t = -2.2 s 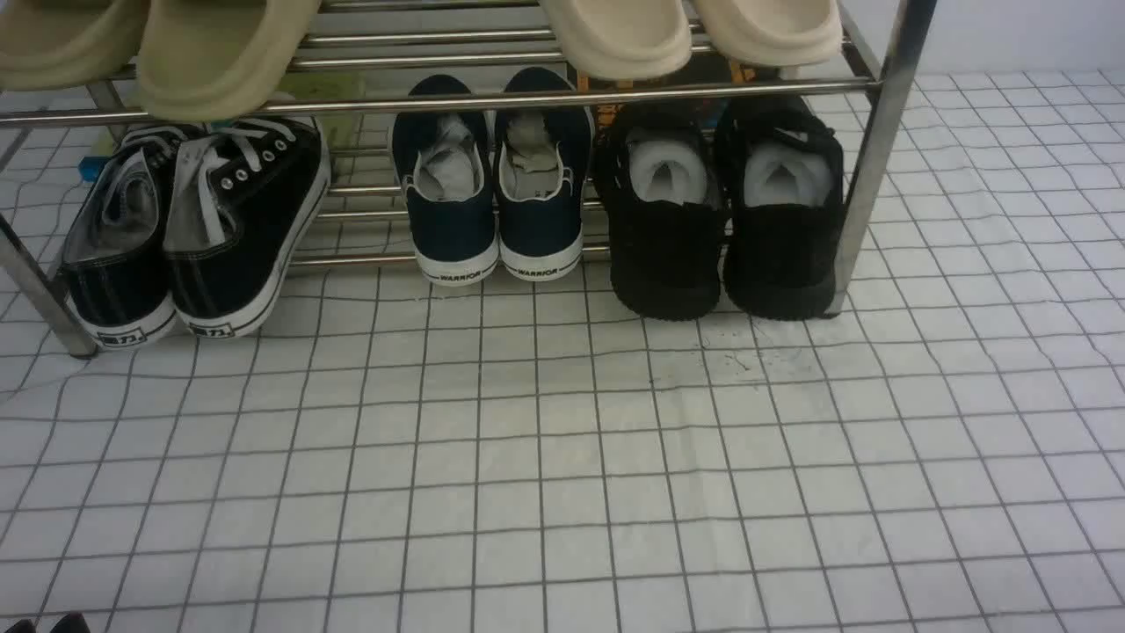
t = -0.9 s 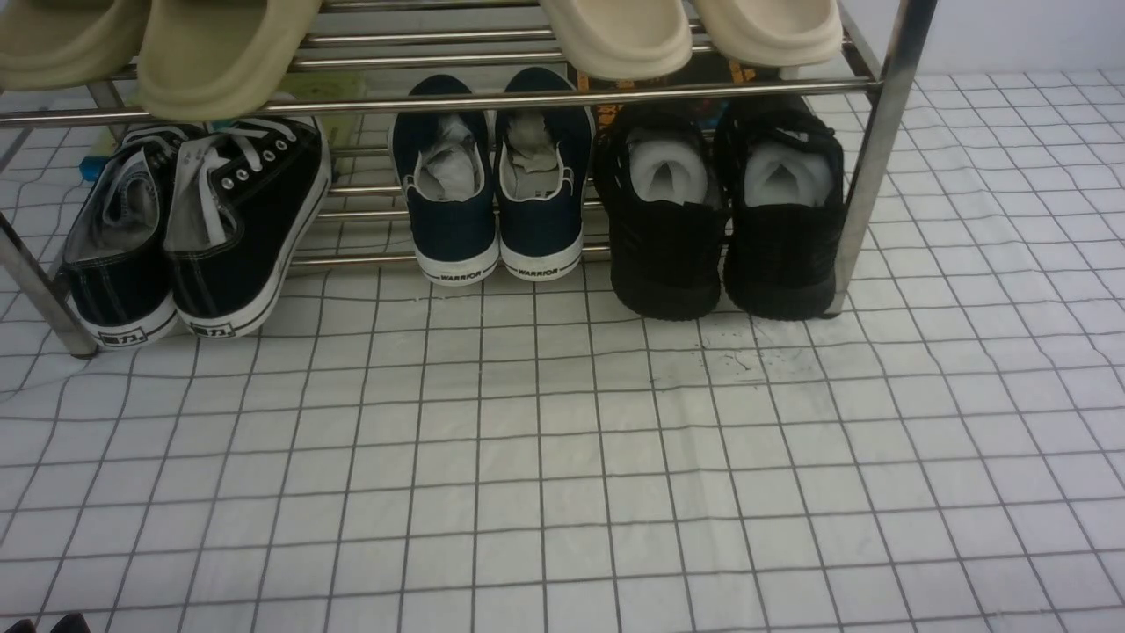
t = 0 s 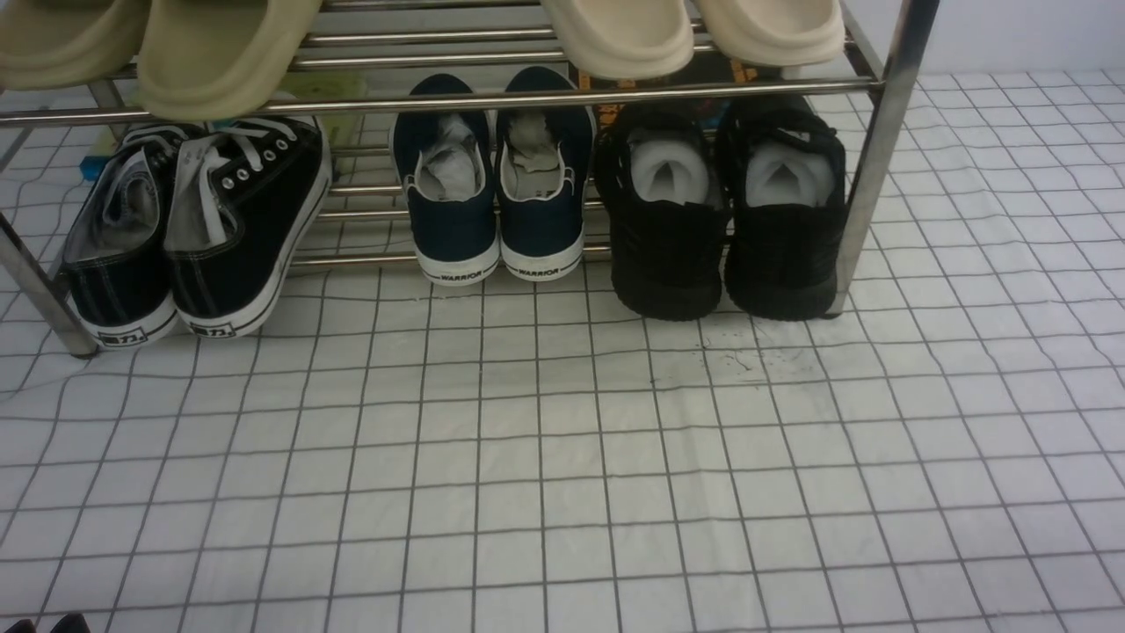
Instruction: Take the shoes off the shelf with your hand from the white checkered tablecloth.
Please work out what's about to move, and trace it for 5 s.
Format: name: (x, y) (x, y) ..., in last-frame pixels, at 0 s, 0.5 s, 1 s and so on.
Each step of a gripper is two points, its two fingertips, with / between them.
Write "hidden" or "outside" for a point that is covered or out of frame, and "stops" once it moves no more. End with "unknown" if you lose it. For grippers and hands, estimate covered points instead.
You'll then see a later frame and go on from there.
black knit sneaker: (663, 204) (663, 204) (663, 204) (663, 204) (663, 210) (663, 209) (663, 206) (692, 230) (740, 270) (718, 345) (649, 441)
robot's right gripper: outside (1114, 520)/(1117, 521) (783, 286)/(813, 282) (608, 183)/(652, 165) (614, 231)/(650, 211) (651, 195)/(655, 193) (624, 214)/(669, 187) (649, 253)/(651, 252) (722, 212)/(725, 210) (683, 484)/(686, 480) (624, 461)/(627, 457)

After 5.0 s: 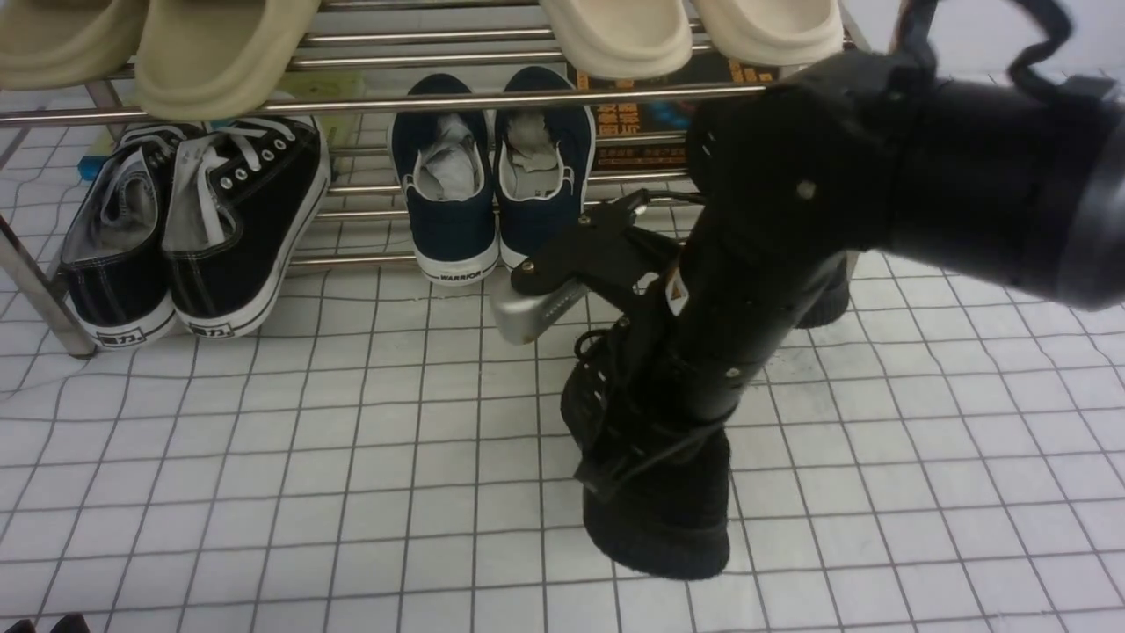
black knit sneaker: (649, 441) (647, 392) (630, 414) (628, 429) stops
black knit sneaker: (779, 211) (779, 211) (779, 211) (779, 211) (779, 212) (802, 223) (807, 326) (789, 375) (771, 385) stops
robot's right gripper: (624, 461)/(627, 457) (622, 410)/(626, 407) (580, 449)/(612, 424) (717, 208)/(723, 205) (732, 233)/(792, 208) (791, 232)/(793, 231) (801, 388)/(804, 387) (754, 380)/(758, 379) (723, 402)/(735, 401) (712, 367)/(756, 355) (1047, 230)/(1047, 230)

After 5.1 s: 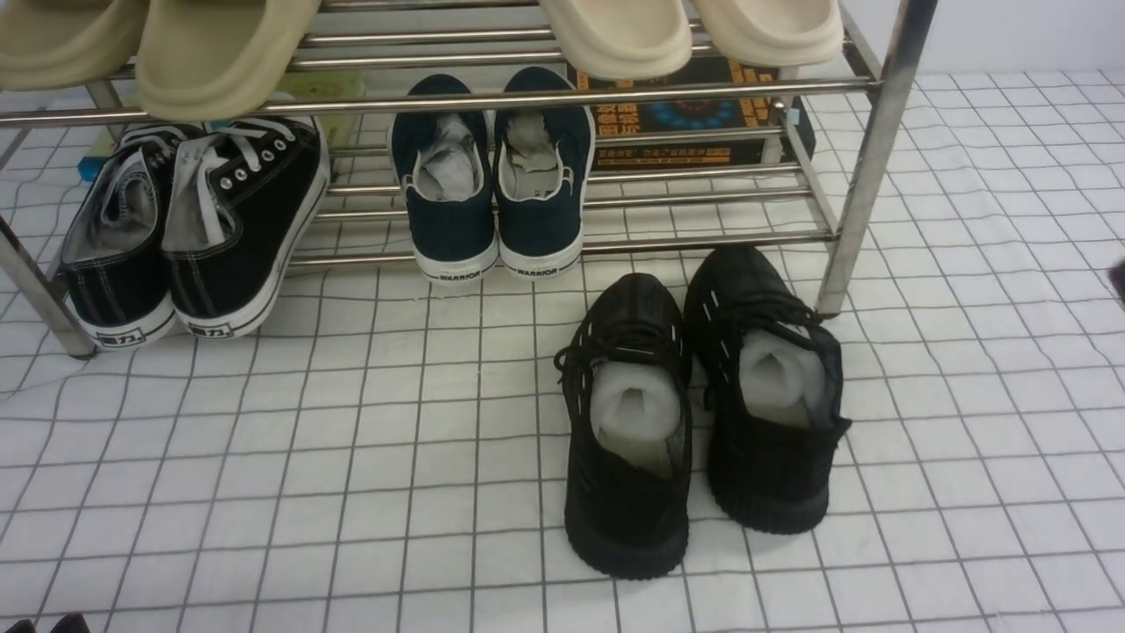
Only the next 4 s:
robot's right gripper: (1118, 271)/(1118, 271) outside outside outside outside outside outside stops

